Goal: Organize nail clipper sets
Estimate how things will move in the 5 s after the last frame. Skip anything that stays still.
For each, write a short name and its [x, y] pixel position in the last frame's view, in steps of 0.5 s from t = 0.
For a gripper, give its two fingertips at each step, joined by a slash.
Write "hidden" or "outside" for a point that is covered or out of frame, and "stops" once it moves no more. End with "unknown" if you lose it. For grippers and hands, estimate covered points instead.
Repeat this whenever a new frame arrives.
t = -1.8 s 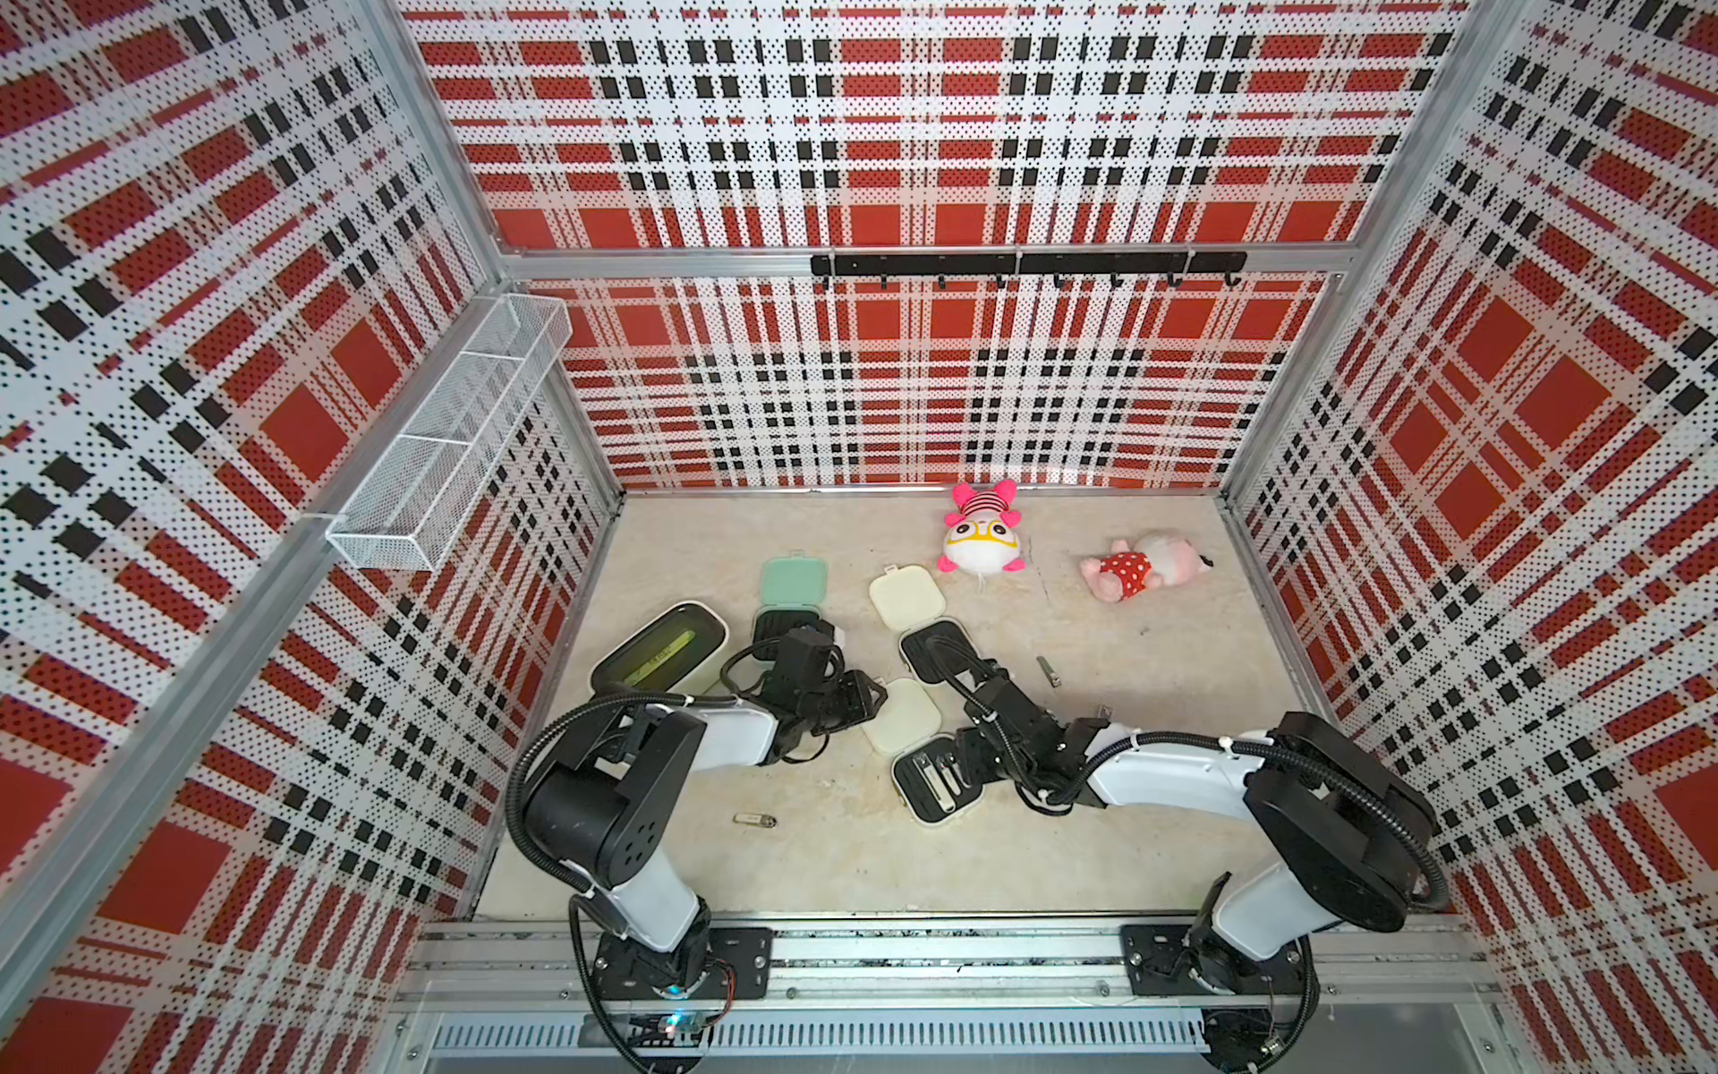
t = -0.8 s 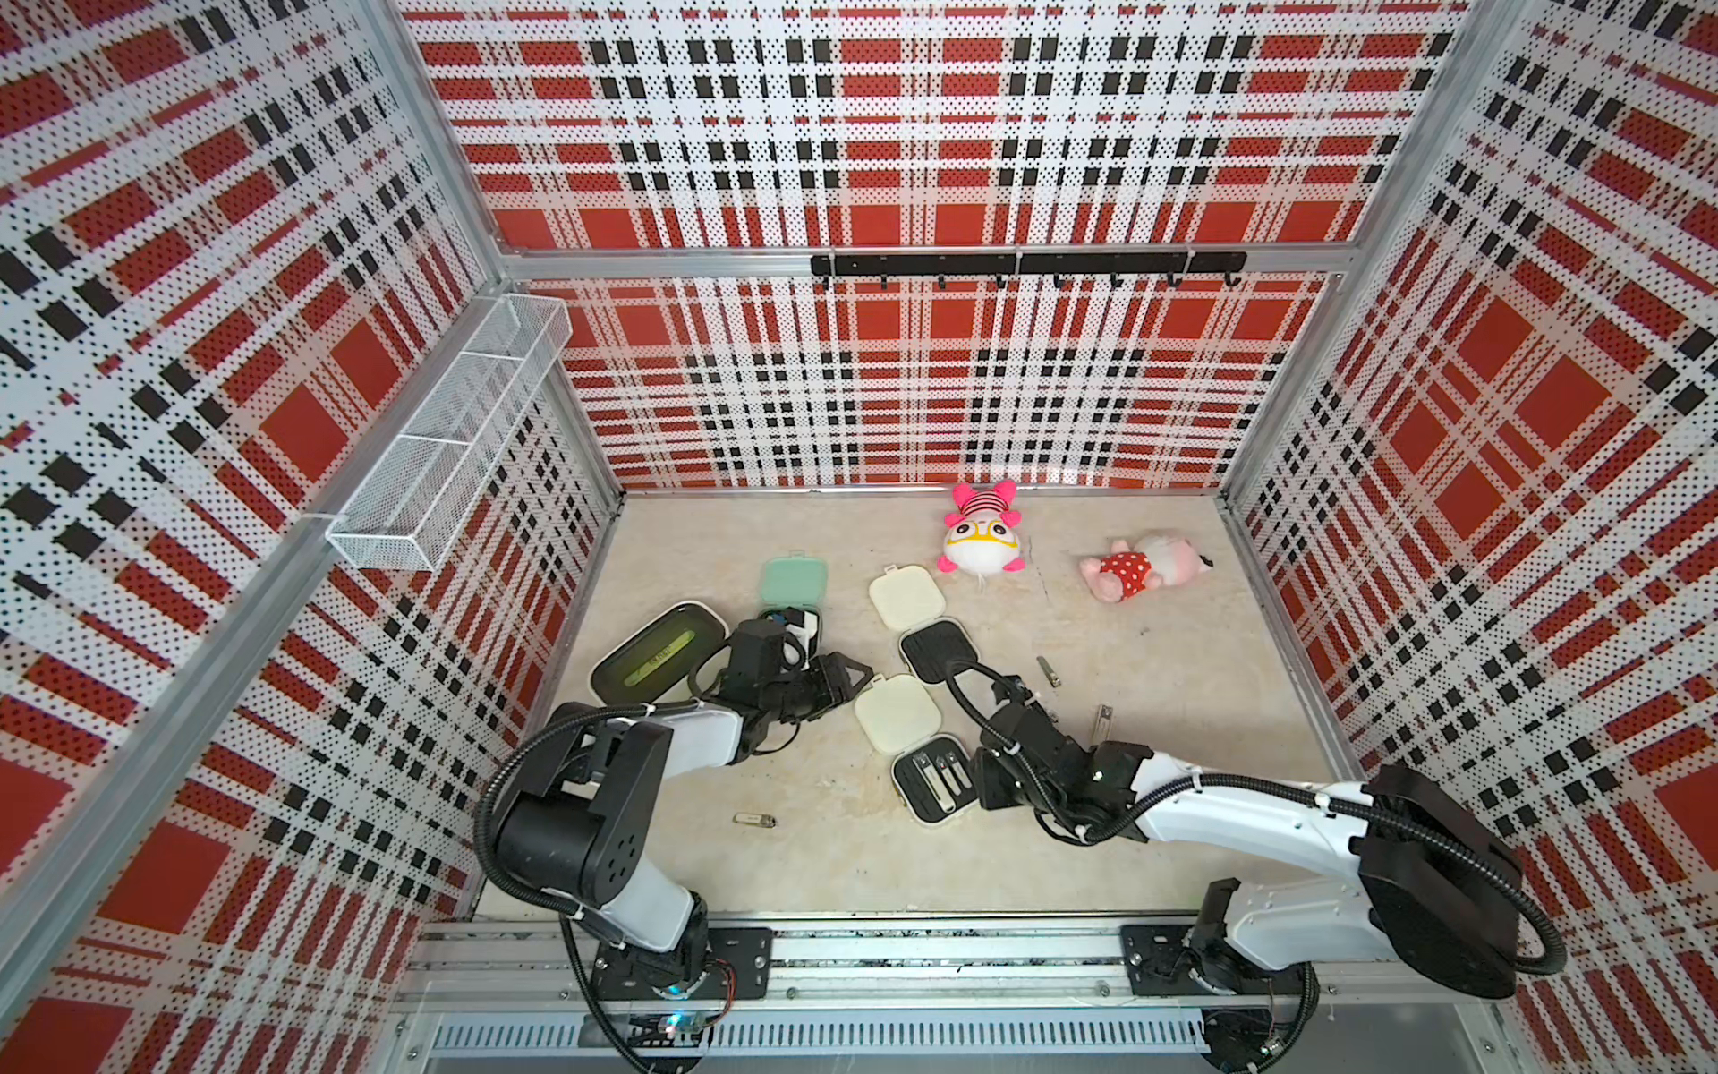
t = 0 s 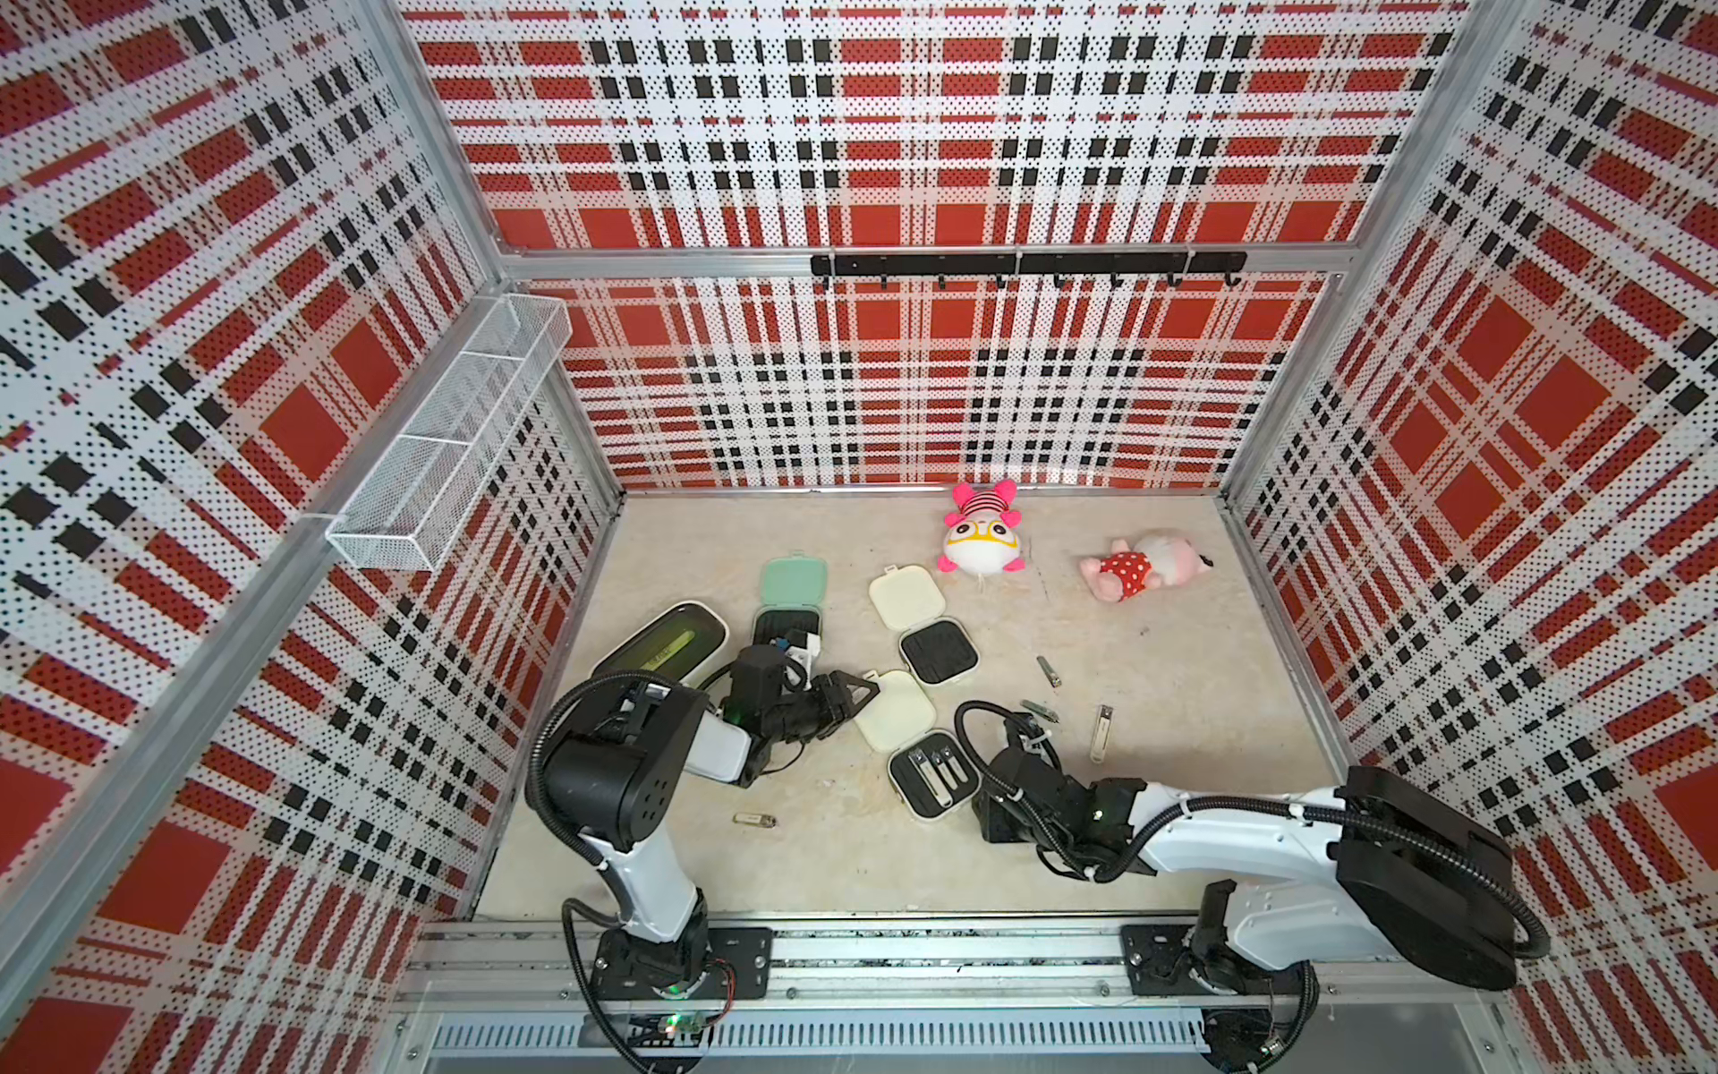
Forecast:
left gripper: [878, 685]/[872, 695] [883, 667]/[877, 678] [896, 673]/[889, 686] [913, 685]/[904, 698] [928, 694]/[920, 707] [927, 691]/[919, 705] [926, 690]/[918, 703] [926, 690]/[918, 703] [910, 680]/[905, 697] [899, 686]/[894, 702] [870, 662]/[865, 678]
right gripper: [985, 838]/[977, 814] [973, 828]/[962, 801] [962, 801]/[952, 772] [955, 770]/[948, 743] [953, 750]/[948, 723] [940, 753]/[935, 726] [933, 757]/[927, 732] [929, 757]/[924, 733] [926, 757]/[921, 733] [926, 755]/[921, 733] [917, 768]/[911, 742]

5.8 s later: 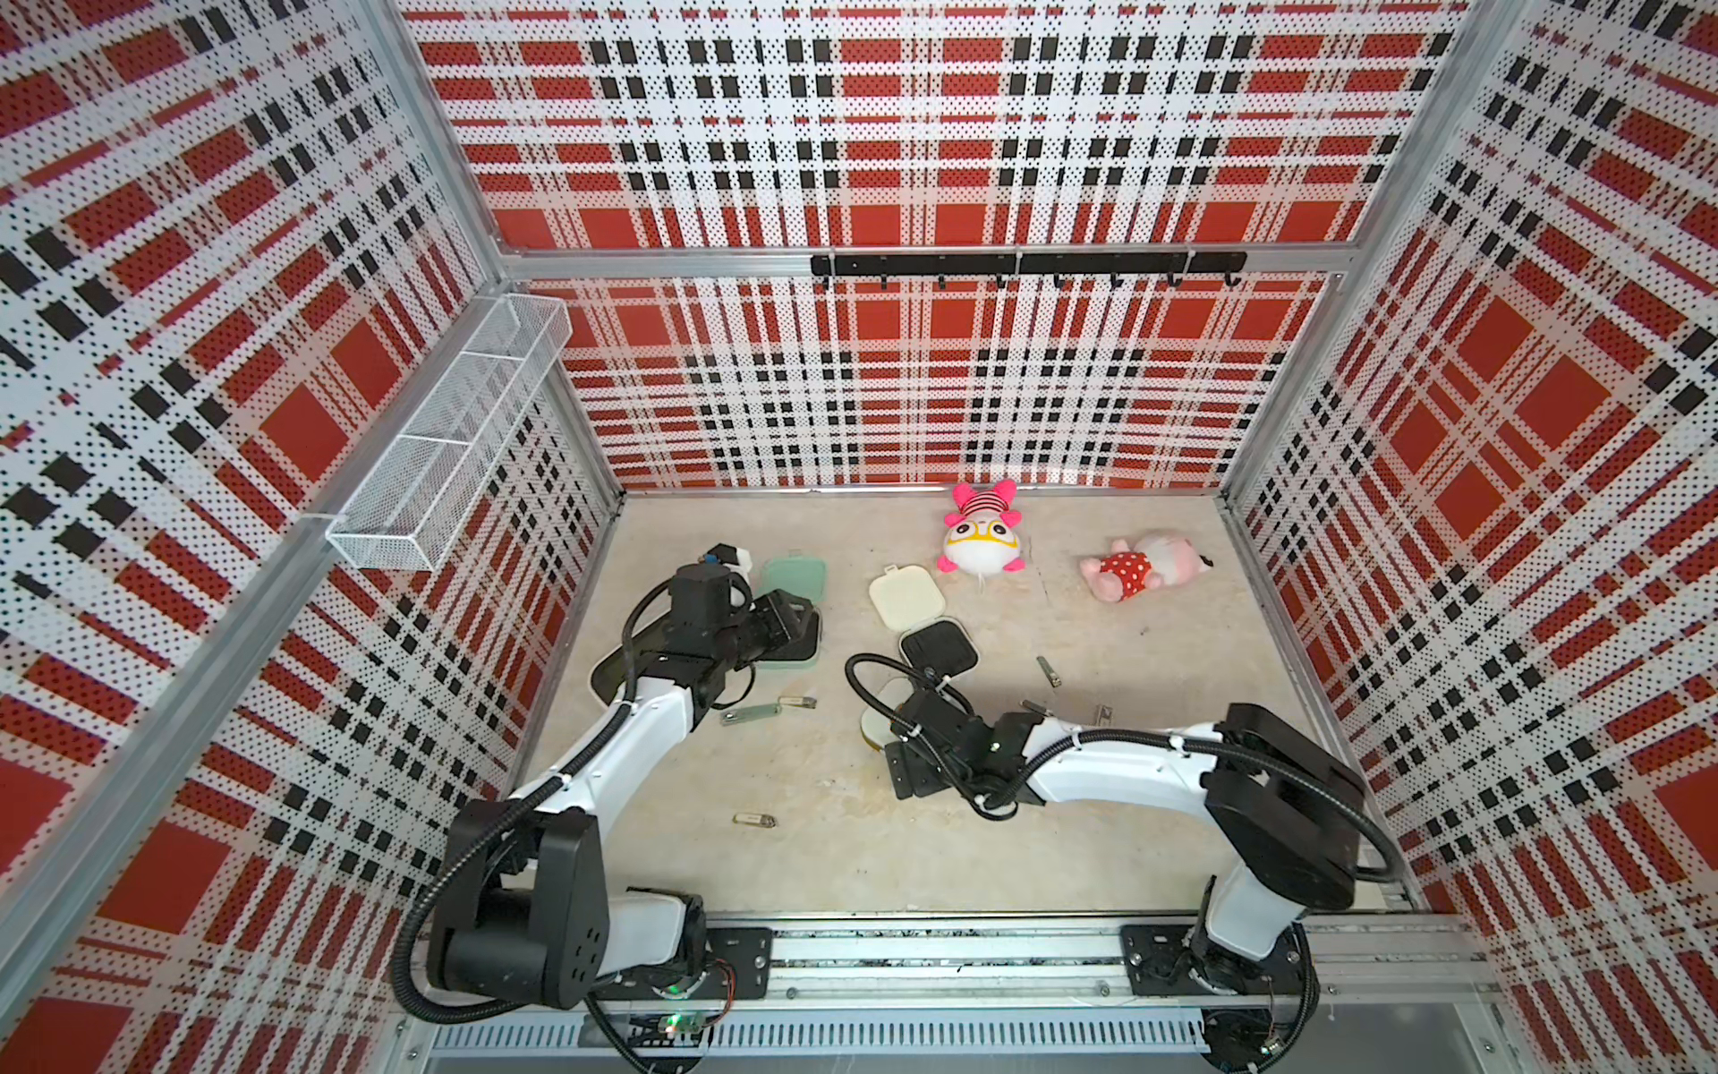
cream manicure case with brown label: [899, 722] [878, 709] [868, 657] [863, 635] stops
cream case with black lining: [923, 626] [923, 626] [927, 618] [929, 615] [929, 620] [932, 649] [937, 692] [948, 727] stops
left gripper: [816, 612]/[813, 628] [803, 626]/[800, 642] [801, 631]/[798, 647] [810, 637]/[805, 653] [826, 639]/[819, 655] [835, 641]/[827, 657] [839, 643]/[831, 659] [852, 646]/[844, 663] [893, 656]/[887, 670] [947, 662]/[940, 676] [960, 667]/[952, 680]
right gripper: [899, 795]/[891, 760] [872, 776]/[862, 744] [863, 707]/[858, 680] [877, 663]/[874, 641] [909, 662]/[904, 639] [923, 706]/[915, 681] [921, 767]/[915, 743] [929, 806]/[925, 782] [1013, 744]/[1013, 724] [1070, 738]/[1074, 722] [1072, 736]/[1079, 721]

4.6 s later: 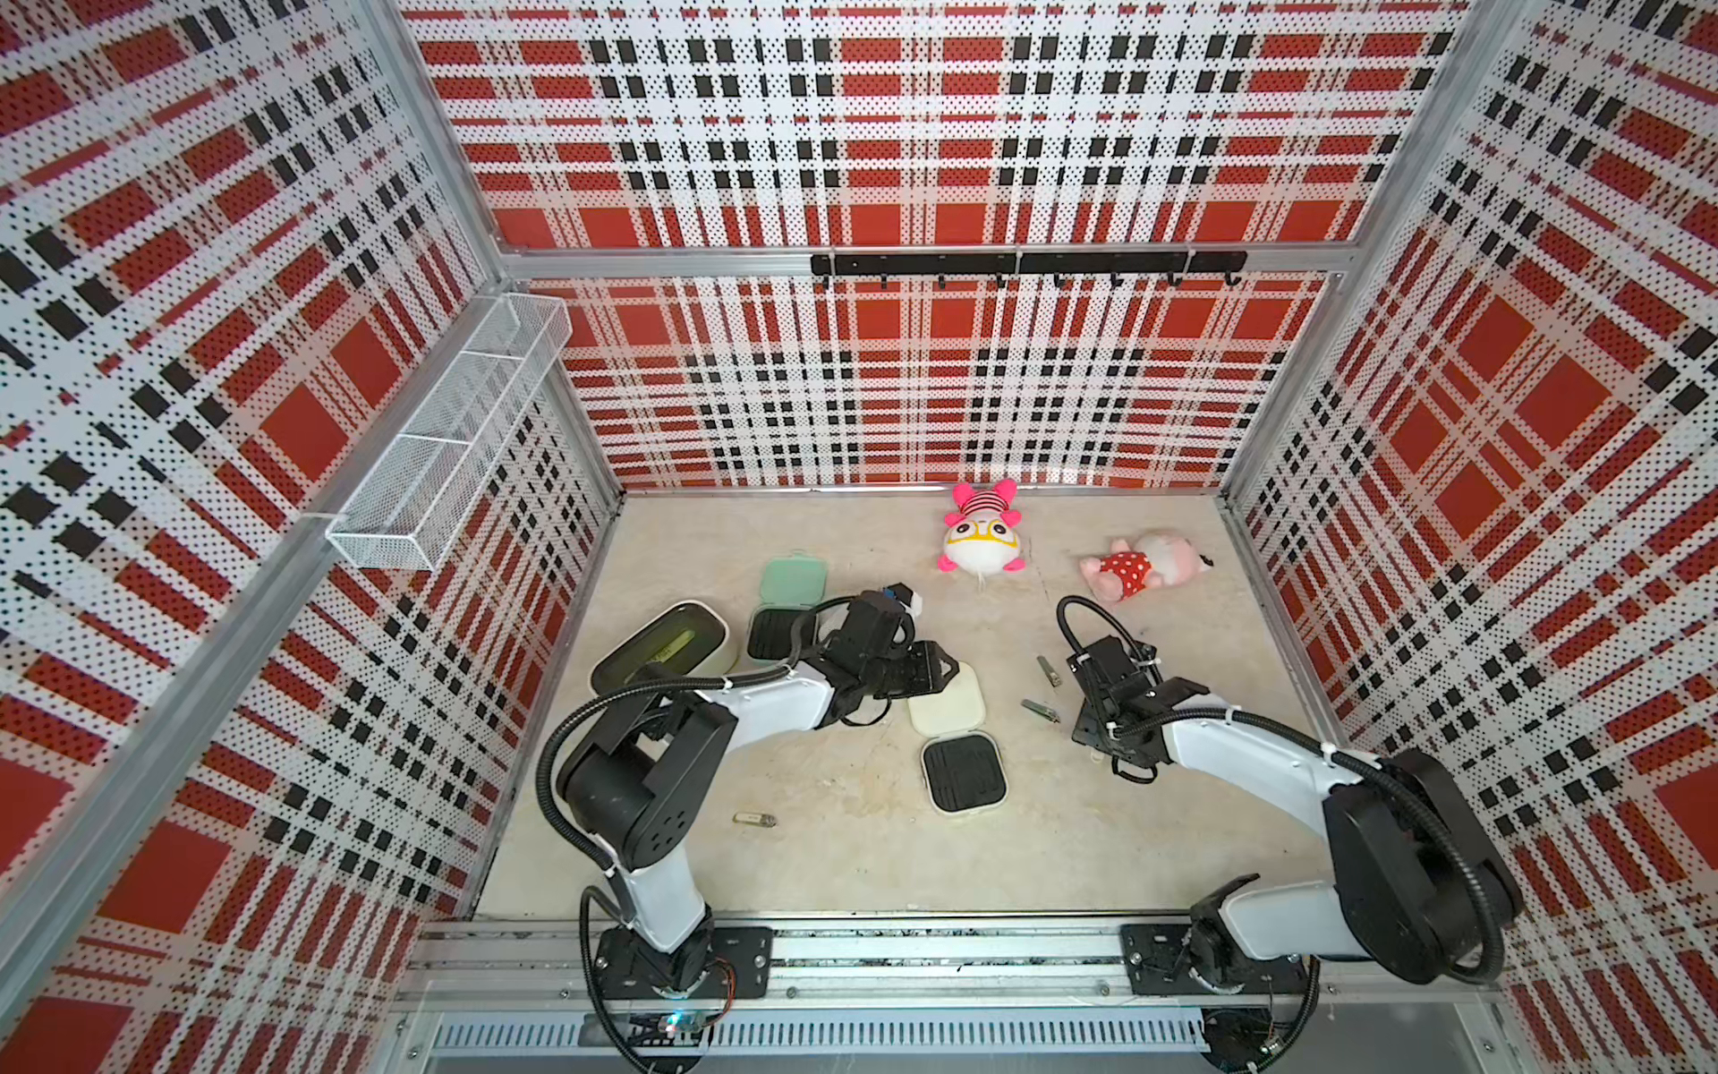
left gripper: [958, 663]/[950, 677] [961, 668]/[953, 681] [944, 669]/[936, 682] [935, 675]/[927, 688] [930, 679]/[922, 692] stops
right gripper: [1079, 741]/[1084, 725] [1070, 734]/[1078, 720] [1066, 729]/[1074, 717] [995, 753]/[994, 738] [953, 790]/[949, 774] stops

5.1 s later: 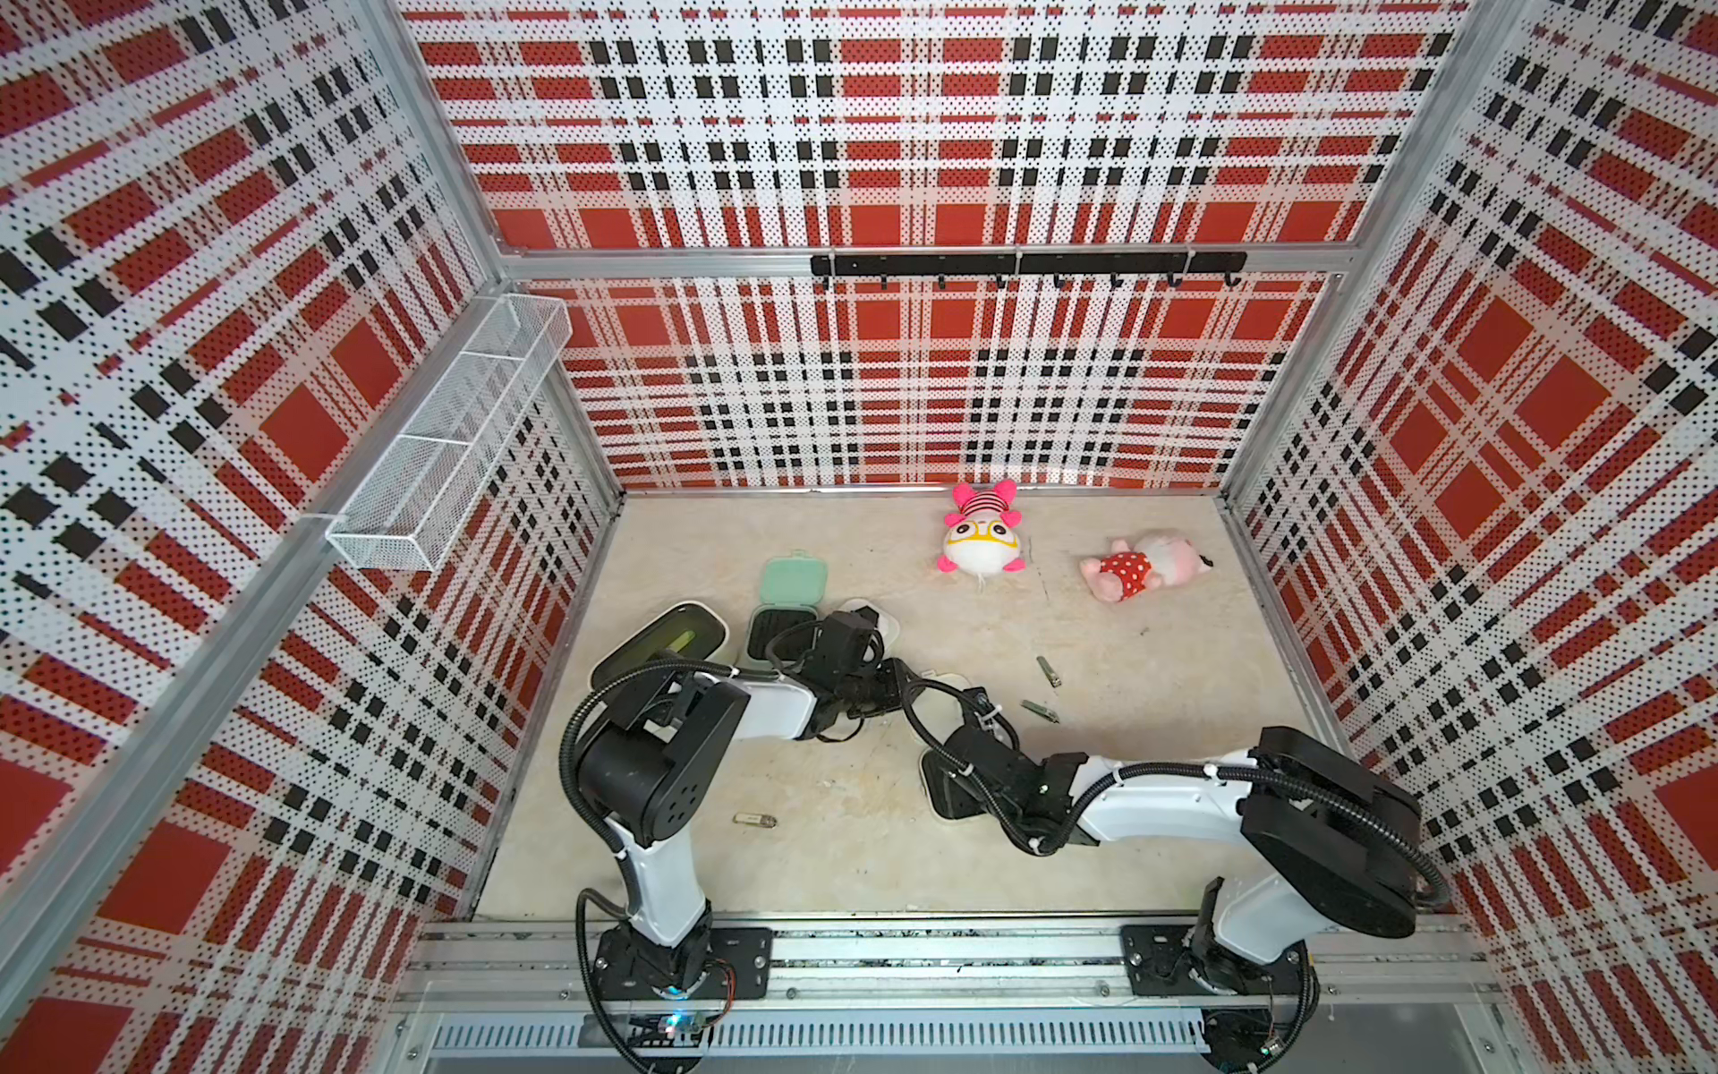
left gripper: [923, 682]/[915, 695] [923, 682]/[915, 695] [923, 682]/[915, 695] [923, 682]/[915, 695] [923, 682]/[915, 695] [922, 682]/[914, 695] [889, 668]/[882, 682] [836, 643]/[830, 659] [812, 687]/[801, 698] [808, 702]/[798, 713] [751, 628]/[746, 644]
right gripper: [956, 803]/[950, 787] [956, 803]/[950, 787] [958, 797]/[953, 781] [948, 789]/[940, 771] [948, 789]/[940, 771] [949, 791]/[941, 772] [944, 769]/[937, 745] [935, 730]/[929, 699] [921, 750]/[915, 715] [913, 769]/[905, 734] [836, 814]/[814, 781]

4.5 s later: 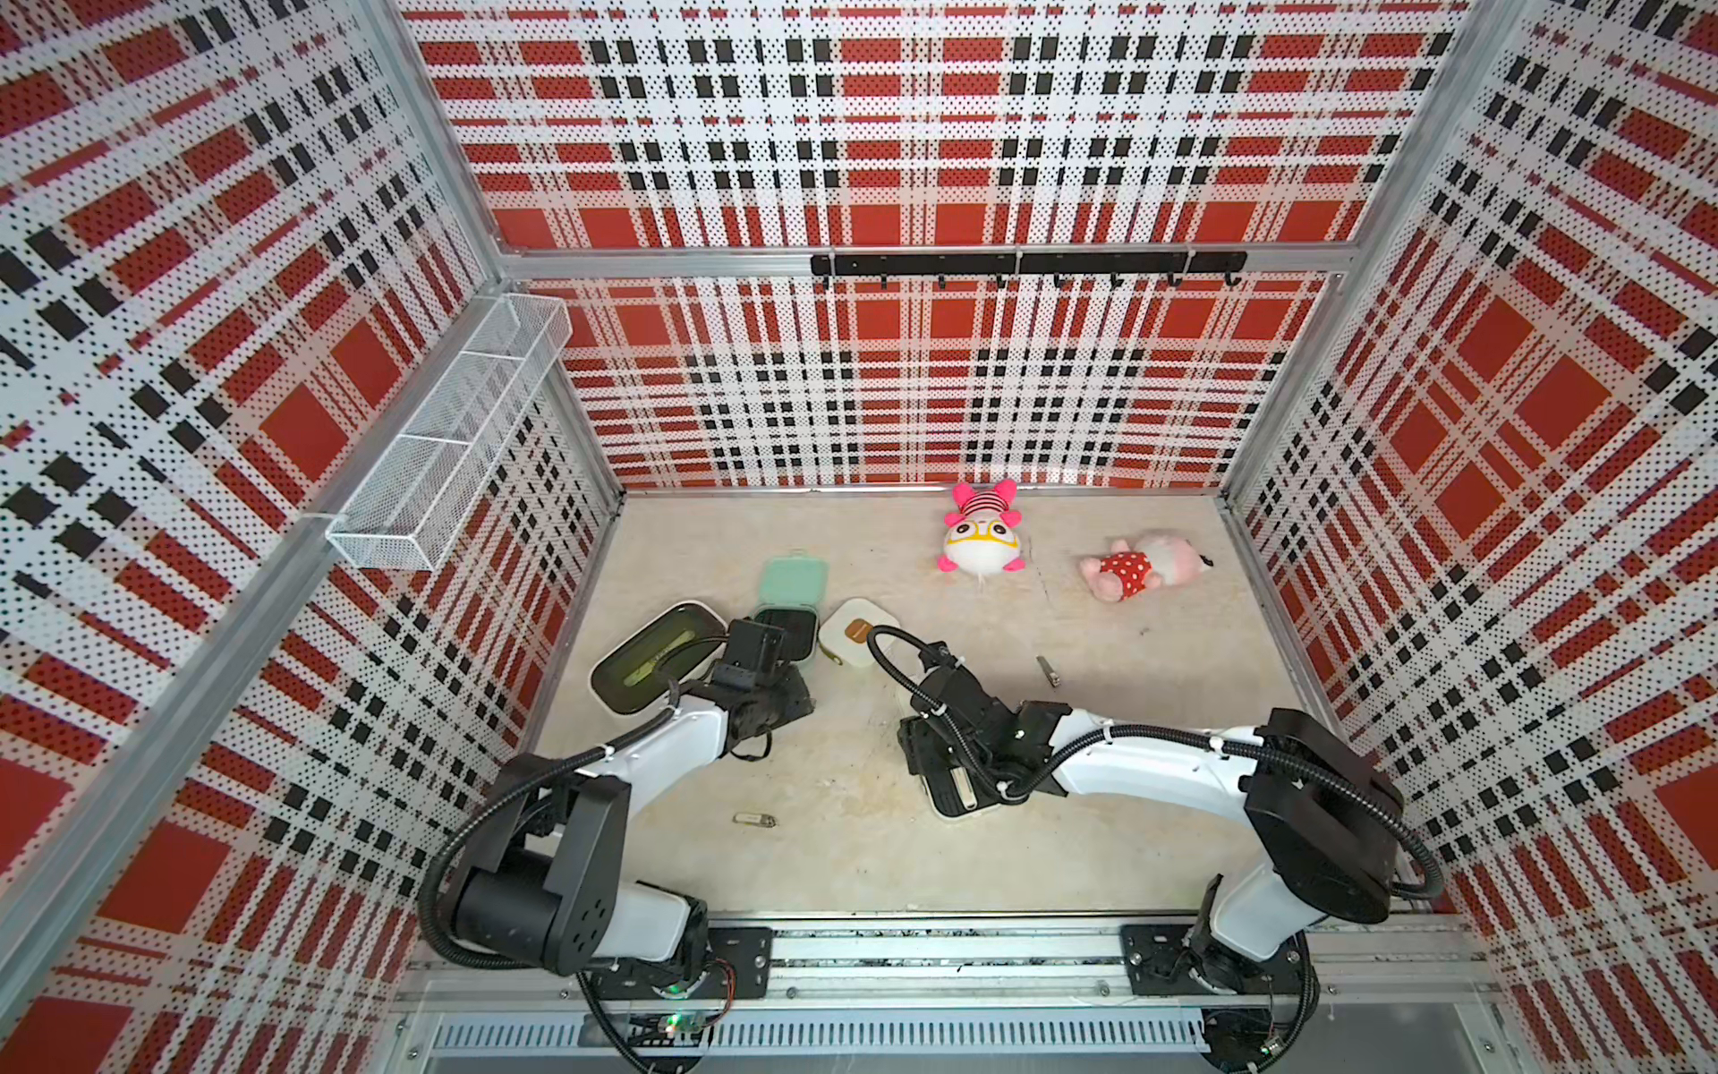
left gripper: [808, 703]/[797, 714] [747, 624]/[742, 640] [690, 569]/[685, 585] [673, 554]/[668, 570] [676, 561]/[670, 577] [714, 564]/[708, 580] [840, 598]/[834, 615] [930, 636]/[922, 654] stops
right gripper: [913, 771]/[905, 736] [833, 816]/[811, 784] [784, 846]/[762, 822] [768, 853]/[746, 831] [768, 853]/[746, 831] [799, 850]/[781, 832] [937, 820]/[926, 802] [1017, 803]/[1013, 788] [1017, 793]/[1014, 778] [1017, 783]/[1015, 769] [1029, 791]/[1026, 777]

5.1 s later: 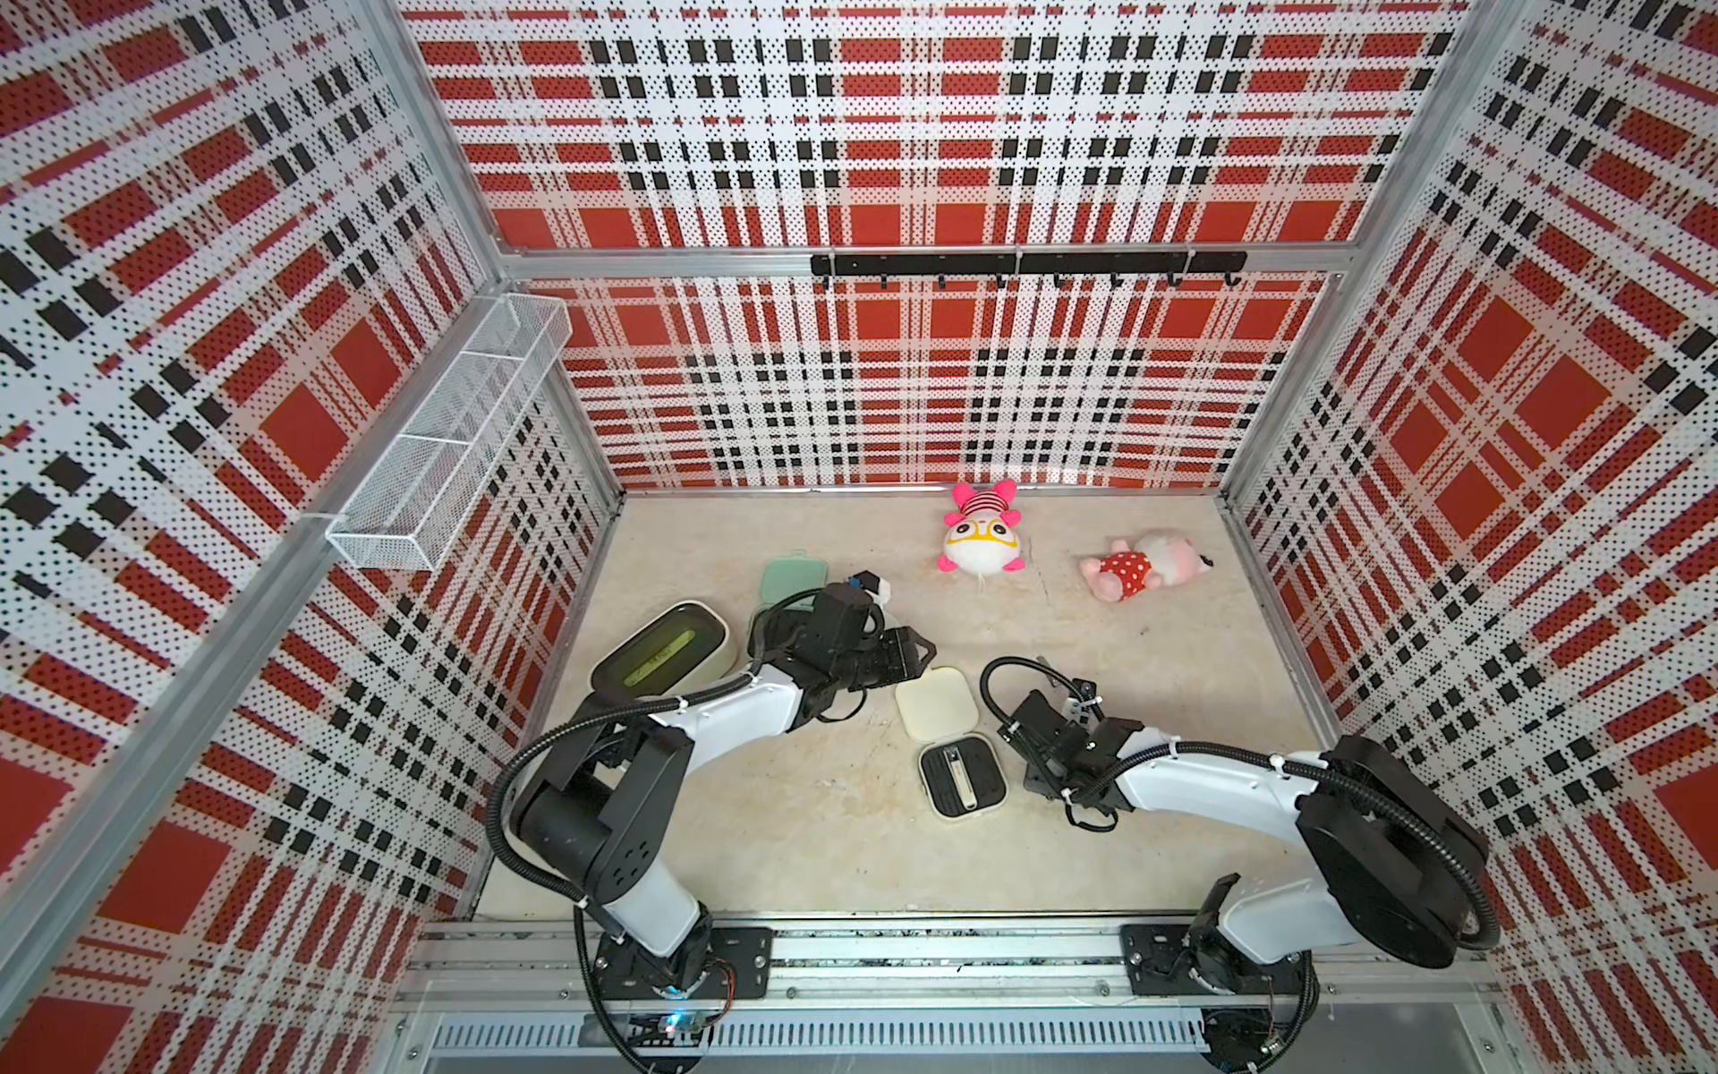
right gripper: [1031, 792]/[1028, 779] [1047, 805]/[1044, 792] [1034, 816]/[1031, 803] [1044, 839]/[1041, 826] [1035, 820]/[1033, 806] [1024, 785]/[1024, 771] [1018, 761]/[1018, 748] [1024, 747]/[1024, 733] [1031, 752]/[1031, 738] [1036, 766]/[1036, 752] [1036, 771]/[1036, 757]

